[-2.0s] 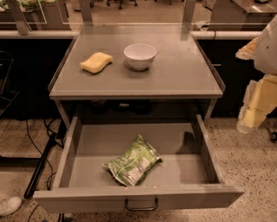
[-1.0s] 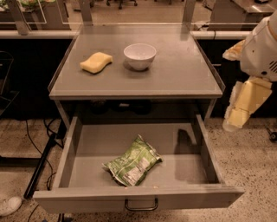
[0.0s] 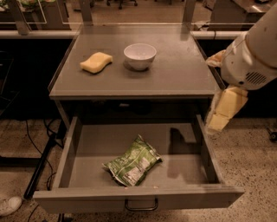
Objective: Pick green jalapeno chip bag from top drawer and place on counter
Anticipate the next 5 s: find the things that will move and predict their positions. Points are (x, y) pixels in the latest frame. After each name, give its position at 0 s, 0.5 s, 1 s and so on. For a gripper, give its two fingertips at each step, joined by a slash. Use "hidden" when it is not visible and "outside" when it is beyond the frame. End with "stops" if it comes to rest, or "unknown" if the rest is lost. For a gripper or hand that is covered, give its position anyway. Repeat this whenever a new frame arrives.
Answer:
robot gripper: (210, 131)/(206, 62) (190, 144)/(186, 73) (175, 152)/(170, 83) (161, 160)/(153, 93) (153, 164)/(145, 98) (148, 167)/(139, 103) (141, 170)/(132, 110) (140, 172)/(131, 116) (141, 173)/(131, 118) (141, 174)/(132, 120) (141, 176)/(132, 123)

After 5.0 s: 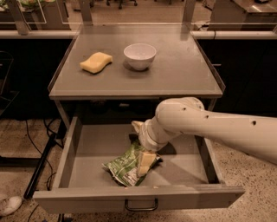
green jalapeno chip bag: (133, 162) (133, 162) (133, 163) (132, 163) (131, 162) (130, 160) (129, 159) (132, 157) (138, 146) (145, 136) (155, 134)
robot gripper: (141, 176)/(132, 123) (142, 182)/(133, 130) (140, 184)/(131, 135) (138, 183)/(130, 138) (135, 177)/(130, 143) (133, 169)/(130, 148) (131, 165)/(130, 150) (133, 162)/(132, 149) (139, 151)/(138, 137) (146, 141)/(145, 127) (157, 139)/(156, 125)

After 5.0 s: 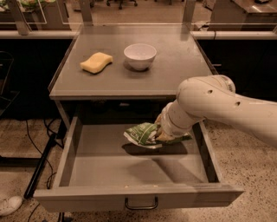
green jalapeno chip bag: (155, 134) (160, 132) (174, 125) (186, 116) (195, 108) (204, 99) (214, 87) (209, 86) (206, 78) (202, 71) (200, 63)
robot gripper: (157, 139)/(156, 125) (161, 136)/(160, 122) (174, 130)/(173, 116) (186, 121)/(185, 107) (193, 112)/(192, 99) (201, 102)/(200, 90) (210, 90)/(209, 79) (205, 89)/(204, 77) (202, 82)/(201, 70) (199, 75)/(199, 63) (196, 68)/(196, 56)

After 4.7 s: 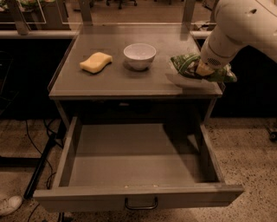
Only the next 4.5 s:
green jalapeno chip bag: (201, 68) (199, 61) (195, 58) (191, 59) (186, 62) (184, 63) (183, 64) (182, 65) (180, 68) (178, 72)
robot gripper: (198, 73)/(198, 61) (196, 65)/(195, 54) (192, 62)/(192, 52) (188, 63)/(188, 53) (184, 65)/(184, 55) (182, 67)/(181, 57) (181, 68)/(180, 58) (180, 69)/(180, 58) (177, 77)/(179, 53) (174, 84)/(178, 49)

